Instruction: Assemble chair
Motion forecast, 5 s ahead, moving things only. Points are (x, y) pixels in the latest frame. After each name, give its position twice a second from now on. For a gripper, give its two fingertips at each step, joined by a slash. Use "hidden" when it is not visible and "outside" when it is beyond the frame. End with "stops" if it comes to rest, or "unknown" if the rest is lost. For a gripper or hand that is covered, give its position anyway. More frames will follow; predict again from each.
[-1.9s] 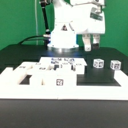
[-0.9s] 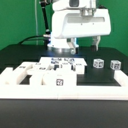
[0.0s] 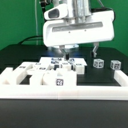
white chair seat: (60, 78) (60, 78) (60, 78) (60, 78) (60, 78) (59, 79) (62, 79) (78, 80) (94, 80) (100, 83) (102, 84)
gripper: (69, 59)/(90, 57) (62, 68)/(84, 67) (61, 71)/(82, 70) (64, 78)/(85, 77) (67, 80)/(79, 80) (73, 80)/(74, 80) (74, 80)/(75, 80) (94, 80)/(95, 80) (110, 80)/(111, 80) (114, 83)/(115, 83) (111, 82)/(119, 82)

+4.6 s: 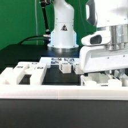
gripper: (115, 84)/(116, 83) (108, 81)/(120, 80) (94, 66)/(115, 64) (90, 64)/(111, 62) (73, 63)/(93, 63) (76, 66)/(96, 65) (75, 66)/(94, 65) (71, 66)/(89, 65) (71, 70)/(89, 69) (72, 71)/(90, 69) (76, 72)/(86, 71)

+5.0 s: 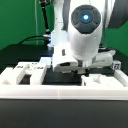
white chair leg: (80, 68) (80, 68) (88, 56) (91, 56) (99, 52) (99, 55) (105, 54) (116, 55) (119, 57) (118, 63) (118, 67)
gripper: (76, 72)/(86, 71) (77, 71)/(85, 70) (84, 60)/(93, 58) (87, 59)/(96, 58) (95, 52)/(105, 51) (95, 52)/(106, 51) (101, 48)/(112, 47) (108, 47)/(119, 46) (114, 47)/(125, 46) (115, 54)/(125, 53) (114, 57)/(125, 57)

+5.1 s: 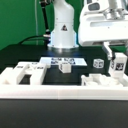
white chair leg: (118, 68) (118, 71) (118, 72) (118, 72) (118, 72) (118, 72) (118, 72) (118, 72) (118, 72) (118, 72) (114, 71)
gripper: (114, 58)/(125, 58) (115, 63)/(125, 62) (115, 63)/(125, 62) (109, 64)/outside (109, 57)/outside (110, 57)/outside (110, 57)/outside (106, 63)/outside (107, 65)/(127, 61) (112, 64)/(122, 63) (113, 64)/(124, 63)

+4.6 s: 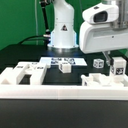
white chair seat: (102, 84) (100, 83) (98, 82) (96, 82) (96, 82) (96, 82) (96, 82) (96, 82) (96, 82) (97, 83) (99, 83)
white chair leg: (118, 72) (113, 71) (109, 71) (104, 73) (103, 73) (103, 73) (103, 73) (103, 73) (103, 73) (106, 73) (111, 74)
gripper: (112, 64)/(122, 63) (114, 64)/(125, 64) (107, 63)/(118, 64) (102, 62)/(112, 65) (96, 61)/(119, 65) (94, 64)/(119, 65) (94, 66)/(116, 65) (99, 66)/(110, 65) (99, 66)/(110, 66) (101, 66)/(112, 67) (105, 66)/(115, 68)

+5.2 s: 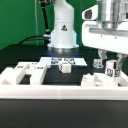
white chair seat: (100, 83) (101, 83) (101, 83) (101, 83) (101, 83) (101, 83) (101, 83) (103, 83) (106, 83) stops
white chair leg: (113, 74) (114, 74) (114, 74) (114, 74) (114, 74) (114, 74) (114, 75) (115, 75) (118, 75) (119, 75) (119, 75)
gripper: (107, 66)/(115, 68) (108, 65)/(116, 68) (104, 65)/(126, 69) (104, 66)/outside (103, 67)/(126, 67) (107, 68)/(121, 67) (109, 68)/(119, 68) (110, 67)/(121, 69) (116, 67)/(123, 69) (114, 66)/(127, 70) (112, 67)/outside

